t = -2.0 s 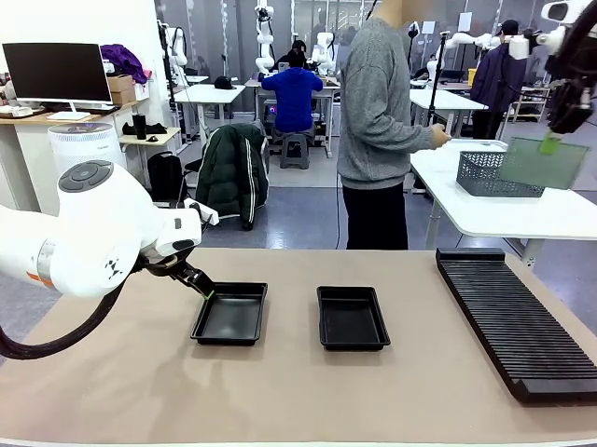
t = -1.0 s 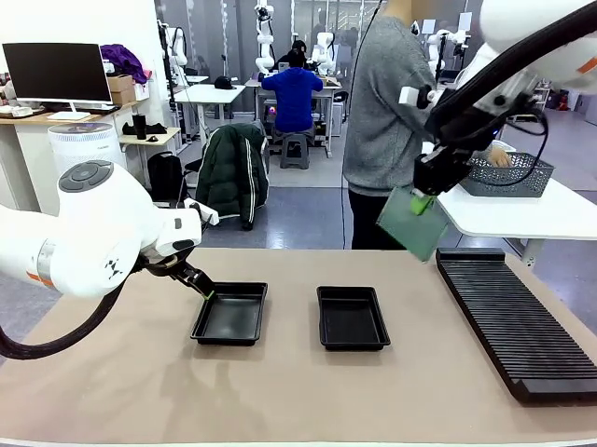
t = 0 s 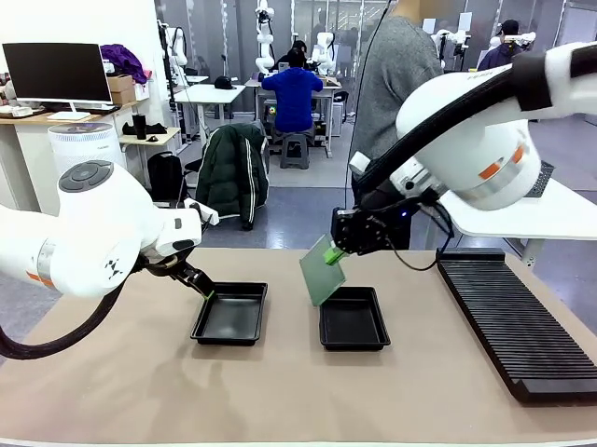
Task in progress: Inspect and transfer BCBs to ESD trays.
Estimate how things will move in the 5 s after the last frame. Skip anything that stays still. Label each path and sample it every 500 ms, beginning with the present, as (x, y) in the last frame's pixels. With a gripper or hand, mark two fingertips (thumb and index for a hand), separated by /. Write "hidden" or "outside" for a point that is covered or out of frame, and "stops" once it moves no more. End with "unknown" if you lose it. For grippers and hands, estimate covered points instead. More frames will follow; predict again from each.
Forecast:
green circuit board: (323, 271) (291, 288) (260, 285) (242, 291) (231, 300) (226, 306) (225, 308) (225, 309) (225, 310) (227, 313) (230, 314)
robot's left gripper: (208, 294)/(179, 276) (206, 294)/(177, 275) (182, 290)/(154, 270) (168, 289)/(140, 270) stops
robot's right gripper: (327, 260)/(326, 260) (296, 278)/(296, 278) (266, 276)/(266, 276) (248, 283)/(248, 283) (239, 292)/(239, 291) (236, 298)/(236, 298) (235, 298)/(234, 298) (235, 299)/(234, 299) (235, 299)/(234, 299) (238, 302)/(231, 296) (246, 308)/(226, 289)

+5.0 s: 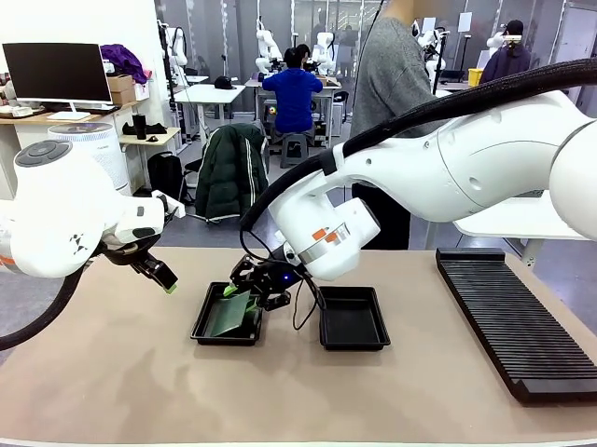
robot's left gripper: (170, 289)/(142, 270) (170, 289)/(142, 270) (170, 289)/(142, 270) (170, 289)/(142, 270) (170, 289)/(142, 270) (170, 289)/(142, 270) (170, 289)/(142, 270) (170, 289)/(142, 270) (170, 289)/(142, 270) (181, 278)/(147, 266) (202, 279)/(163, 271)
robot's right gripper: (246, 308)/(226, 289) (247, 306)/(218, 283) (247, 295)/(214, 274) (248, 283)/(210, 266) (256, 277)/(217, 264) (256, 277)/(216, 264) (256, 277)/(216, 264) (256, 277)/(216, 264) (256, 276)/(217, 262) (270, 272)/(232, 254) (288, 279)/(253, 259)

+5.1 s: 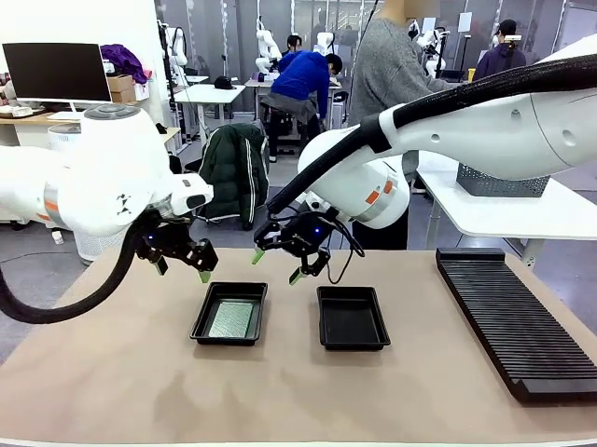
hand on the left: outside outside (440, 149)/(437, 158) (431, 155)/(427, 162) outside (333, 196)/(328, 205) (323, 198)/(317, 209) (329, 202)/(322, 213) (332, 203)/(325, 215) (332, 203)/(325, 215) (329, 209)/(321, 220)
hand on the right: outside outside outside outside outside outside outside (520, 276)/(528, 279) (519, 281)/(528, 285) (519, 288)/(529, 294) (527, 265)/(547, 280)
robot's left gripper: (205, 278)/(166, 270) (213, 278)/(173, 272) (221, 285)/(182, 280) (223, 294)/(184, 289) (223, 302)/(185, 297) (219, 306)/(188, 302) (213, 309)/(195, 306) (208, 310)/(204, 309) stops
robot's right gripper: (289, 280)/(255, 260) (295, 285)/(263, 263) (298, 291)/(267, 267) stops

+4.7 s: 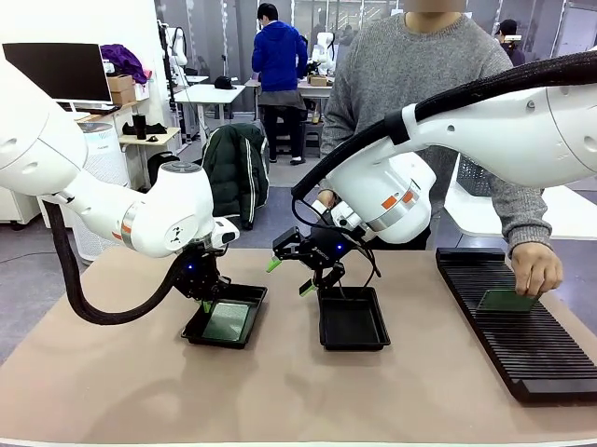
green circuit board: (227, 322) (219, 321) (197, 322) (175, 321) (151, 321) (124, 323) (108, 324) stops
black plastic tray: (225, 316) (217, 315) (195, 315) (171, 314) (145, 314) (115, 315) (99, 316) stops
hand on the left: (332, 203)/(325, 215) (326, 213)/(319, 223) (305, 229)/(299, 239) outside outside outside outside outside (456, 156)/(449, 168) outside outside
hand on the right: (520, 291)/(530, 297) (533, 248)/(558, 268) outside outside outside outside outside outside outside outside outside
robot's left gripper: (206, 309)/(205, 309) (196, 308)/(195, 308) (176, 310)/(175, 309) (151, 308)/(150, 308) (125, 308)/(124, 308) (94, 311)/(93, 311) (80, 311)/(79, 311) (93, 311)/(66, 311) (98, 308)/(59, 309) (98, 305)/(59, 305) (94, 296)/(55, 296)

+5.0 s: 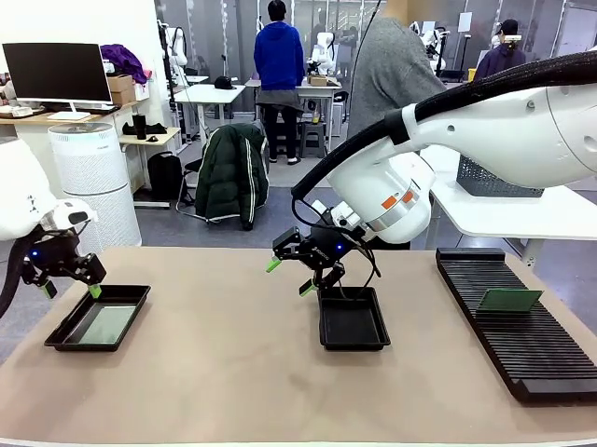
hand on the left: outside outside outside outside outside outside outside outside outside (503, 114)/(506, 118) (484, 125)/(486, 129)
robot's right gripper: (299, 291)/(268, 268) (299, 291)/(268, 268) (299, 291)/(268, 268) (299, 291)/(268, 268) (299, 290)/(268, 267) (327, 256)/(295, 234) (398, 216)/(363, 197) (452, 186)/(418, 172) (490, 176)/(466, 171) (535, 171)/(531, 176) (561, 161)/(576, 174)

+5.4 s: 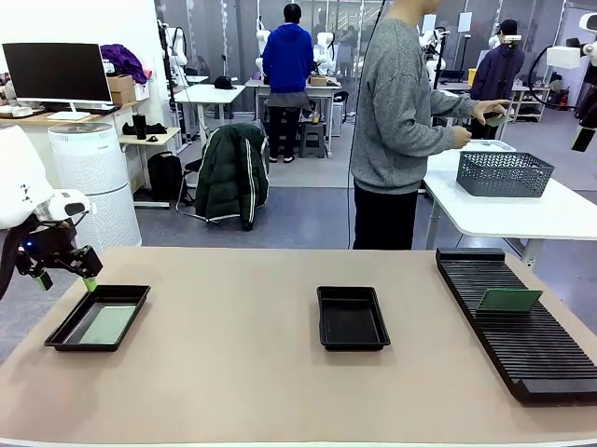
hand on the left: (469, 134)/(470, 139) (484, 126)/(486, 129) (492, 122)/(493, 126) (496, 120)/(498, 125) (499, 120)/(501, 124) (500, 121)/(502, 126) (501, 123)/(503, 127) (501, 120)/(503, 124) stops
hand on the right: (485, 124)/(507, 113) (486, 123)/(506, 113) (490, 119)/(506, 113) (488, 118)/(500, 114) (486, 116)/(494, 115) outside outside outside outside (465, 120)/(472, 118) (464, 121)/(470, 118)
robot's right gripper: (576, 152)/outside (573, 153)/outside (575, 152)/outside (574, 152)/outside (557, 169)/(591, 192) (550, 197)/(580, 224) (542, 219)/(569, 248) (534, 237)/(559, 265) (525, 248)/(548, 277) (520, 262)/(541, 291) (519, 271)/(538, 303)

